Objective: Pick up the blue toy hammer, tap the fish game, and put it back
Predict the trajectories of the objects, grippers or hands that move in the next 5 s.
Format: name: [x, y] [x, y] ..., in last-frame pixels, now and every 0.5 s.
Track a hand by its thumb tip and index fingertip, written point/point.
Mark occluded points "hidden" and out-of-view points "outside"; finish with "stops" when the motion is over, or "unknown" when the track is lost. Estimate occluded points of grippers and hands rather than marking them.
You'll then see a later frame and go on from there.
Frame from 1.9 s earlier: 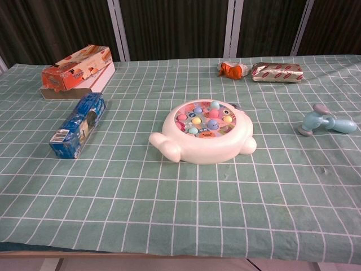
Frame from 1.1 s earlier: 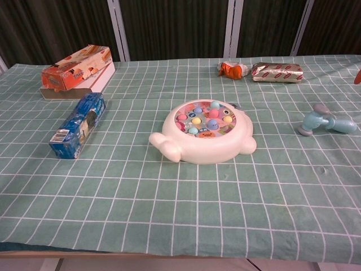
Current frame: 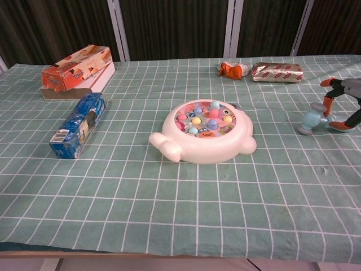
blue toy hammer: [325, 120] [325, 120] [326, 121] [326, 121] [329, 120] [330, 121] [330, 121] [329, 112] [306, 82] [260, 84] [240, 96]
robot hand with orange fingertips: [329, 124]/[325, 116] [325, 123]/[323, 117] [325, 124]/[324, 118] [326, 125]/[324, 118] [326, 124]/[326, 118] [327, 125]/[328, 119] [327, 126]/[328, 120] [326, 115]/[328, 110] [303, 85]/[305, 79] [253, 88]/[251, 81] [232, 100]/[230, 92]

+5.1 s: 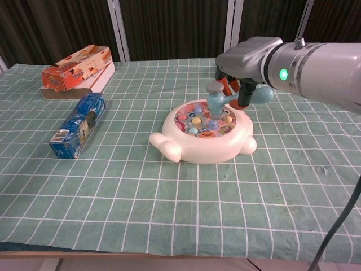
blue toy hammer: [237, 98] [240, 105] [241, 100] [238, 95] [240, 95] [241, 97] [244, 90] [292, 69] [336, 99] [324, 116] [325, 119]
robot hand with orange fingertips: [230, 103]/[228, 95] [232, 109]/[230, 102] [233, 104]/[231, 96] [230, 99]/[229, 91] [232, 100]/[231, 91] [233, 103]/[232, 94] [235, 95]/[235, 86] [284, 74]/[284, 66] [332, 104]/[332, 95] [320, 120]/[319, 112] [320, 123]/[319, 115]

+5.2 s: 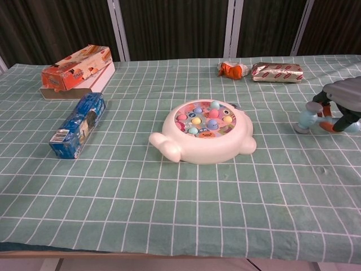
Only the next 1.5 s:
robot hand with orange fingertips: [320, 124]/[319, 116] [324, 125]/[323, 117] [329, 127]/[326, 117] [331, 127]/[327, 117]

